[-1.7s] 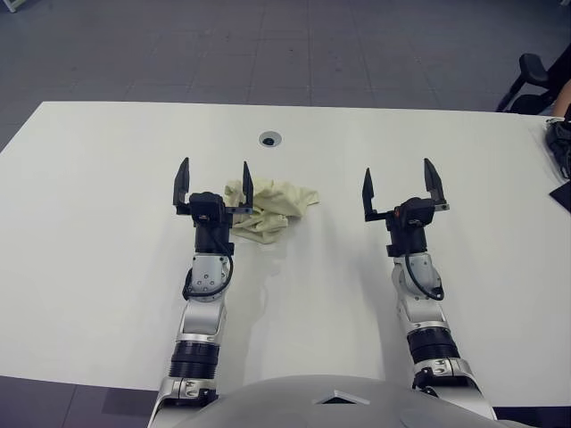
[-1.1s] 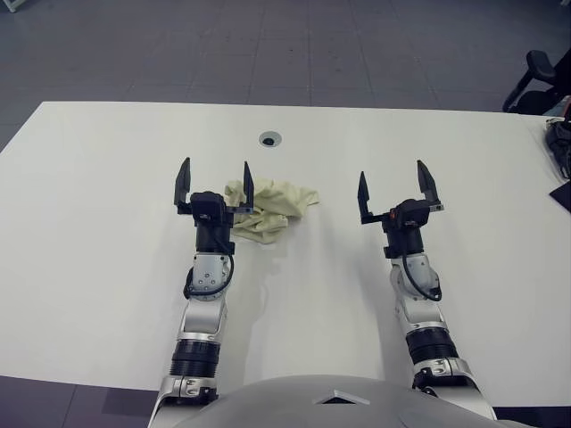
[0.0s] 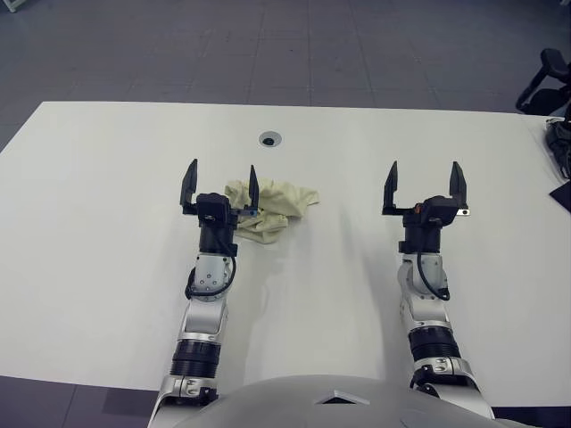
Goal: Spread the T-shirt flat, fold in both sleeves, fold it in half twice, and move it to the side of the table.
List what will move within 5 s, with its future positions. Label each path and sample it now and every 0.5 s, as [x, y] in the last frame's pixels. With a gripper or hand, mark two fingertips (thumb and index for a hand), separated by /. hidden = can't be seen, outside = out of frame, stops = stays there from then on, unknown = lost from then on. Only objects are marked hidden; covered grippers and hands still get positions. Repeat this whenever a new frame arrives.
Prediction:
pale yellow T-shirt: [266, 209] [264, 209] [262, 209] [260, 210] [262, 209] [281, 209] [300, 208] [301, 209] [302, 210] [313, 191] [324, 171]
left gripper: [196, 159]/[252, 165] [185, 154]/[241, 157] [173, 150]/[230, 148] [163, 146]/[221, 142] [172, 150]/[226, 150] [216, 166]/[250, 192] [260, 183]/[274, 235] [269, 193]/[274, 227] [278, 202]/[275, 220] [276, 175]/[273, 189] [274, 147]/[271, 157]
right gripper: [396, 160]/[455, 161] [350, 175]/[391, 170] [304, 190]/[326, 179] [269, 200]/[275, 186] [279, 193]/[281, 185] [316, 188]/[314, 179] [352, 184]/[348, 172] [350, 185]/[346, 174] [348, 187]/[344, 177] [369, 164]/[367, 154] [390, 140]/[390, 132]

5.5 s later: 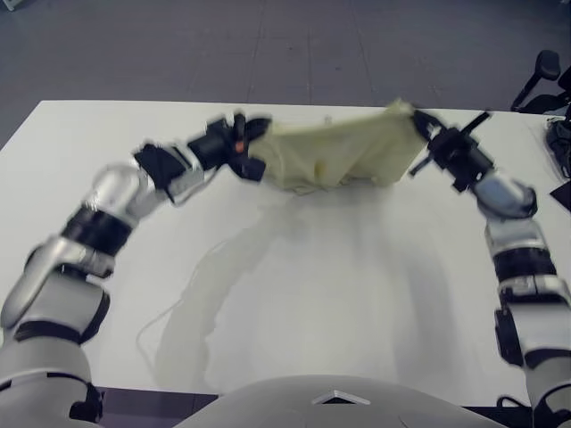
pale yellow T-shirt: [335, 152] [314, 263] [317, 287] [318, 288] [320, 285] [336, 273] [340, 270] stops
left gripper: [271, 119]/[269, 126] [269, 333]/[267, 336] [257, 348]/[253, 352] [271, 294]/[261, 355] [261, 192]/[262, 240] [258, 177]/[261, 220] [187, 141]/[236, 181] [190, 184]/[229, 211] [215, 248]/[228, 260] [221, 278]/[223, 282] [235, 264]/[238, 267]
right gripper: [411, 117]/[414, 110] [378, 349]/[371, 341] [377, 360]/[370, 331] [376, 287]/[383, 238] [373, 226]/[379, 182] [379, 214]/[387, 171] [407, 148]/[456, 100] [412, 137]/[473, 90] [410, 143]/[474, 98] [409, 145]/[473, 102] [408, 146]/[473, 104]

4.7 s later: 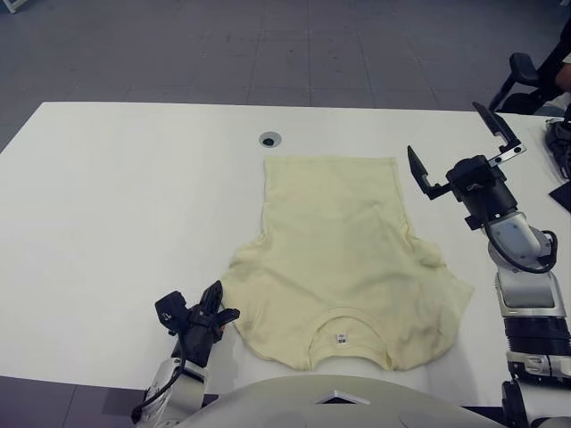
left gripper: [219, 280]/[221, 284] [246, 253]/[249, 256] [302, 276]/[304, 279] [306, 284]/[308, 288] [306, 269]/[317, 291] [177, 166]/[233, 181] [149, 147]/[215, 159] [154, 154]/[219, 166] [162, 159]/[225, 173] [195, 178]/[253, 202] [208, 187]/[262, 216]
right gripper: [409, 145]/[473, 102] [407, 146]/[474, 106] [408, 150]/[472, 111] [415, 152]/[481, 114] [422, 163]/[486, 128] [450, 268]/[479, 238] [460, 295]/[474, 274] [464, 297]/[470, 286] [463, 285]/[469, 280] [407, 299]/[413, 294] [395, 305]/[397, 284]

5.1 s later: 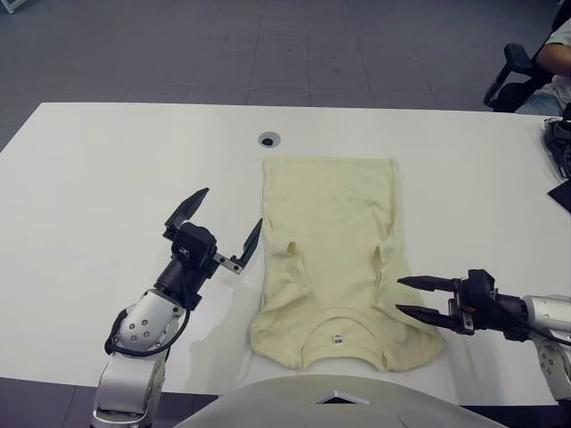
pale yellow T-shirt: [338, 267] [338, 267] [338, 268] [338, 268] [337, 269] [337, 269] [332, 269] [317, 276] [308, 301] [307, 262] [310, 237]
left gripper: [209, 188]/[262, 218] [234, 254]/[243, 292] [266, 299]/[258, 345] [270, 306]/[263, 349] [274, 312]/[268, 352] [272, 320]/[266, 345] [261, 324]/[257, 334] [238, 336]/[234, 345] [206, 370]/[197, 384] [219, 247]/[215, 254] [244, 182]/[244, 190]
right gripper: [395, 306]/[397, 281] [419, 292]/[426, 253] [443, 311]/[440, 276] [434, 320]/[431, 299] [425, 329]/[423, 321] [419, 331]/[417, 328] [415, 329]/[410, 324] [410, 333]/[392, 319] [437, 368]/[417, 354] [410, 240]/[401, 227] [393, 190]/[393, 180]
human hand: outside outside outside outside [558, 113]/[547, 126] [557, 112]/[550, 121] [557, 111]/[548, 118] [551, 119]/[542, 126] [567, 101]/[553, 120] [563, 100]/[551, 120] [569, 88]/[562, 108]

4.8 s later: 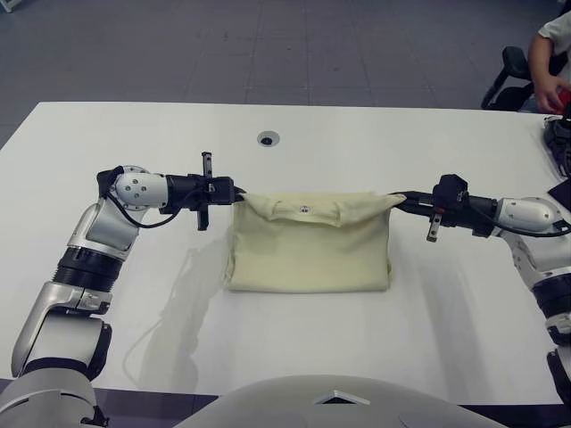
pale yellow T-shirt: [310, 242] [309, 231] [309, 230] [347, 232] [330, 244] [299, 250] [298, 251] [299, 251] [301, 251] [299, 260] [299, 281]
left gripper: [246, 191]/[244, 199] [241, 169]/[244, 177] [208, 118]/[236, 138] [180, 105]/[227, 133] [195, 126]/[243, 162] [217, 152]/[252, 197] [219, 206]/[229, 247] [230, 265]/[221, 291] [244, 285]/[238, 300] [240, 303]/[236, 312] [237, 330]/[232, 339]
right gripper: [393, 205]/[389, 193] [393, 169]/[399, 160] [360, 188]/[368, 160] [397, 218]/[394, 178] [370, 269]/[358, 224] [335, 269]/[335, 217] [347, 296]/[347, 243] [351, 333]/[343, 294] [341, 327]/[335, 310] [343, 333]/[341, 326] [360, 335]/[360, 327]
human hand: [569, 89]/[561, 109] [569, 87]/[562, 108] [569, 82]/[562, 93] [569, 82]/[565, 89] [569, 85]/[565, 92] [569, 86]/[565, 93] [569, 86]/[564, 93] [569, 87]/[563, 94] [569, 89]/[562, 97] [569, 95]/[563, 103] [569, 100]/[563, 109]

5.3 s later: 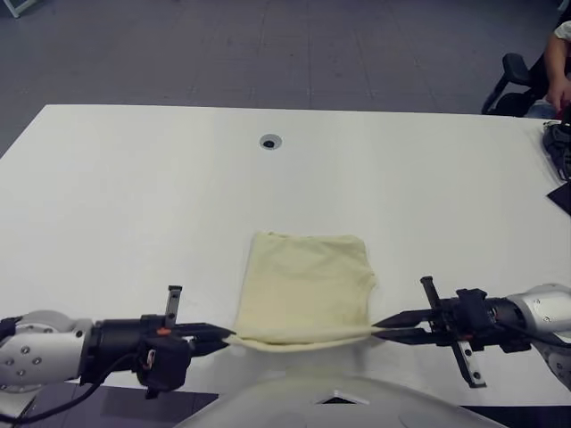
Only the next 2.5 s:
pale yellow T-shirt: [305, 292] [305, 266] [312, 248] [315, 245] [355, 247] [454, 253]
left gripper: [236, 333]/[231, 342] [252, 226]/[252, 234] [271, 189]/[276, 199] [243, 146]/[270, 164] [200, 119]/[251, 141] [202, 130]/[259, 153]
right gripper: [371, 333]/[371, 325] [361, 244]/[364, 237] [367, 222]/[373, 212] [344, 215]/[352, 189] [333, 227]/[349, 191] [441, 222]/[482, 193]
human hand: [569, 98]/[560, 110] [569, 96]/[559, 108] [569, 96]/[560, 108] [568, 96]/[559, 108] [565, 98]/[556, 109] [557, 104]/[547, 113]

